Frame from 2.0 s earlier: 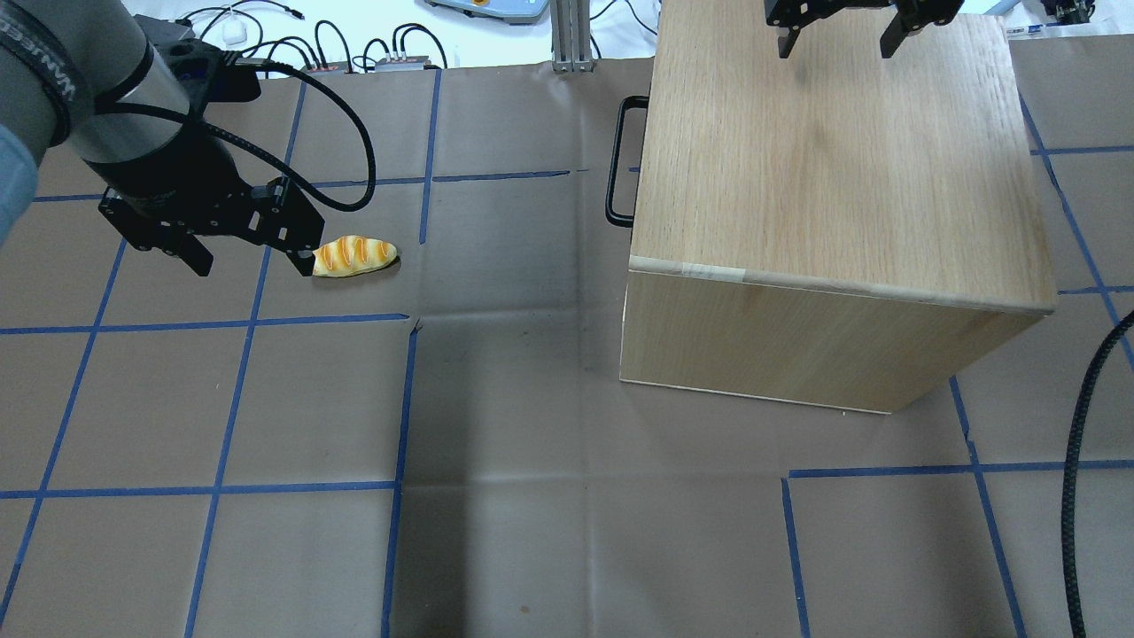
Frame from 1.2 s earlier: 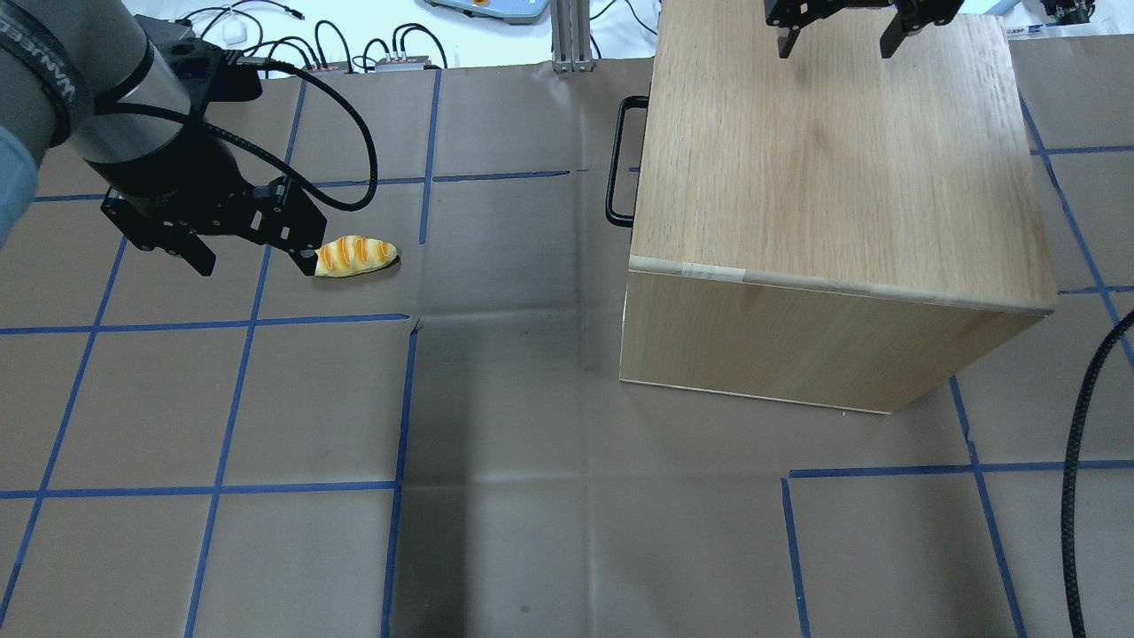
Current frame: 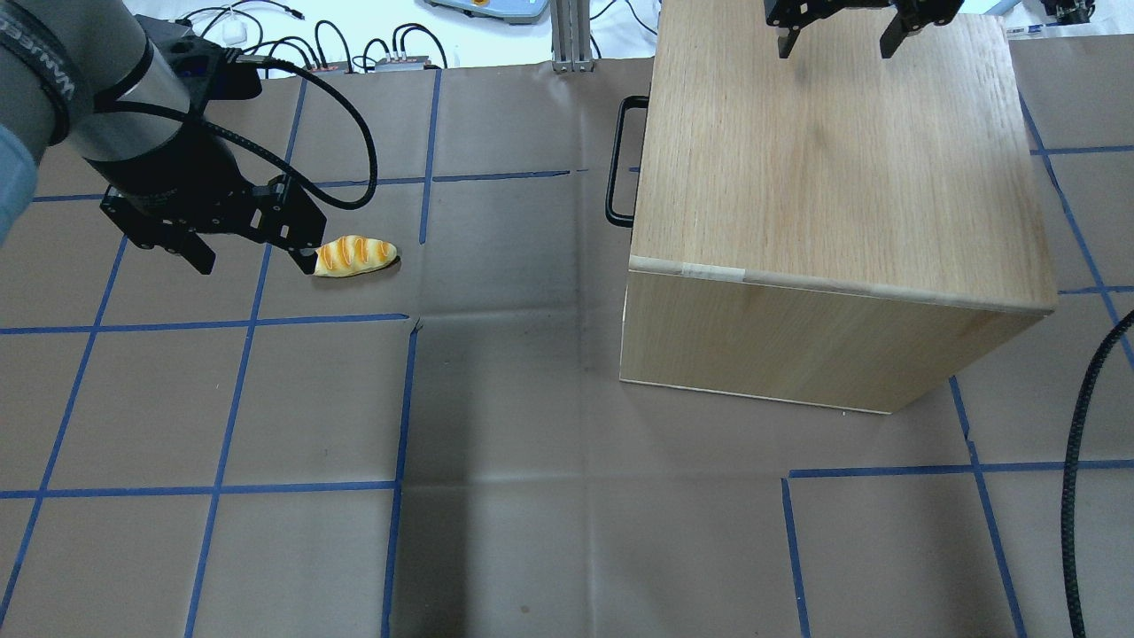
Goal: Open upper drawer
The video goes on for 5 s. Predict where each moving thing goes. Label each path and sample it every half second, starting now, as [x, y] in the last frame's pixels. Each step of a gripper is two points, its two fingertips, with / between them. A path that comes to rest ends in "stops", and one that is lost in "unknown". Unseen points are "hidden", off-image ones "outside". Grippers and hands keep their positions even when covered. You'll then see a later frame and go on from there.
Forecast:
robot's left gripper: [213, 264]/[308, 264] [212, 265]/[306, 263] [224, 250]/[317, 248] [323, 190]/[407, 196] [443, 148]/[521, 157] [511, 146]/[587, 153] [537, 149]/[610, 155] [549, 156]/[620, 161] [557, 161]/[622, 164] [564, 166]/[618, 168] [569, 169]/[612, 171]

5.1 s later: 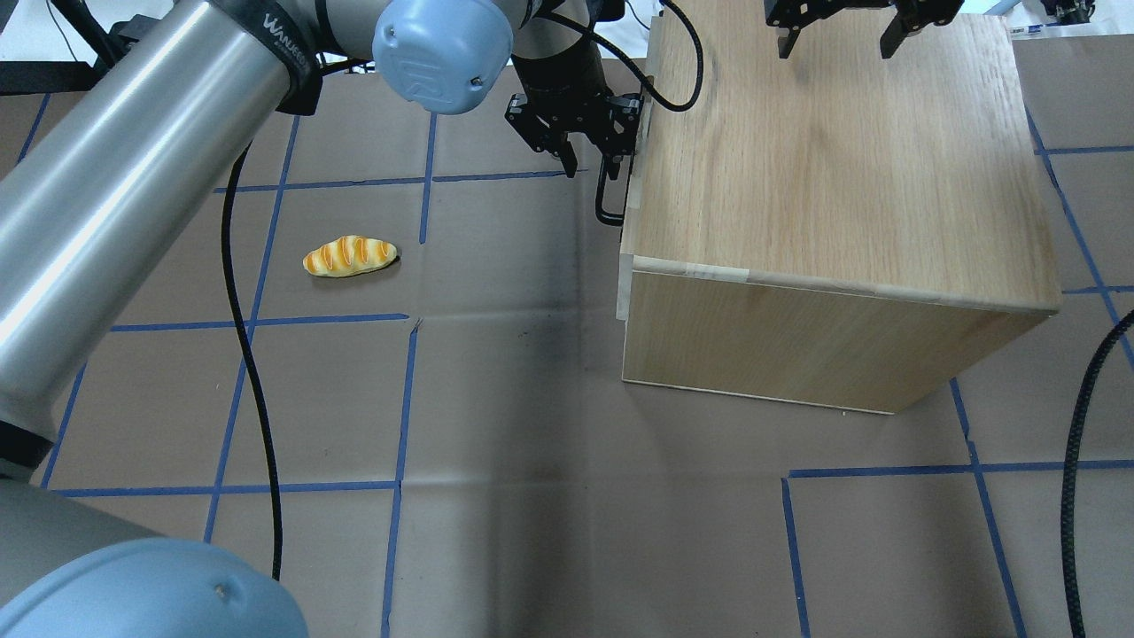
wooden drawer with black handle: [764, 177] [756, 175] [747, 175] [727, 174] [702, 172] [678, 170] [663, 169] [652, 168] stops
robot's left gripper: [570, 170]/[611, 172] [569, 172]/[601, 174] [568, 175]/[593, 177] [558, 175]/[579, 177] [538, 171]/[551, 172] [509, 163]/[522, 163] [490, 159]/[502, 159] [481, 157]/[494, 158] [455, 152]/[500, 154] [394, 133]/[468, 134] [282, 120]/[367, 120]

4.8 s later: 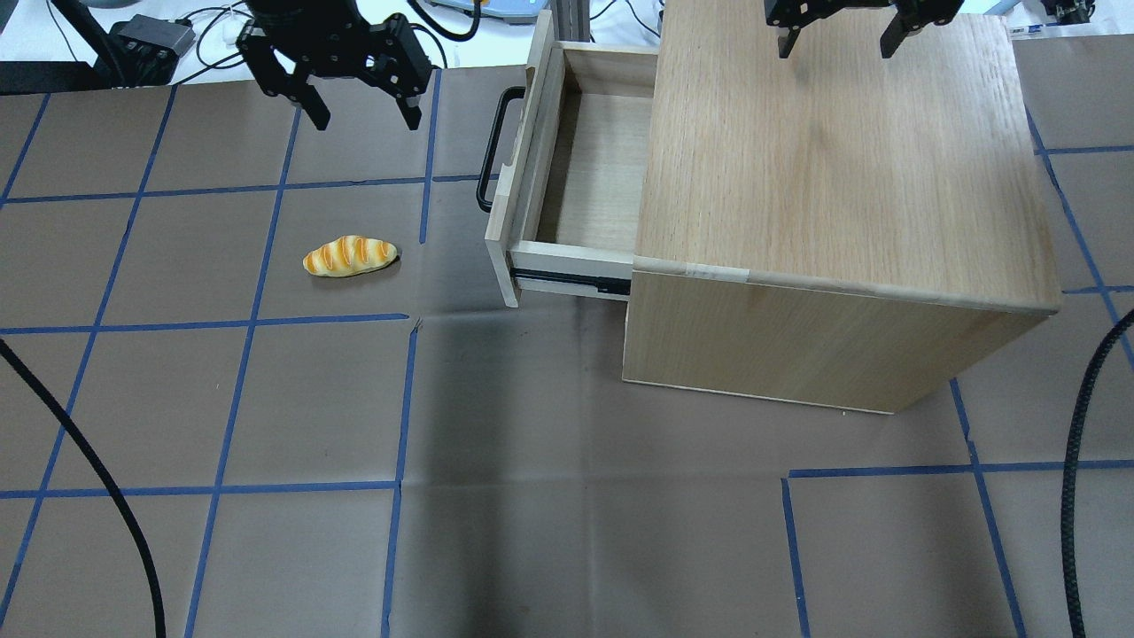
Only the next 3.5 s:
robot's left gripper: [328, 123]/[411, 123] [220, 123]/[308, 120] [177, 188]/[270, 181] [180, 228]/[273, 223] [172, 225]/[265, 224] stops

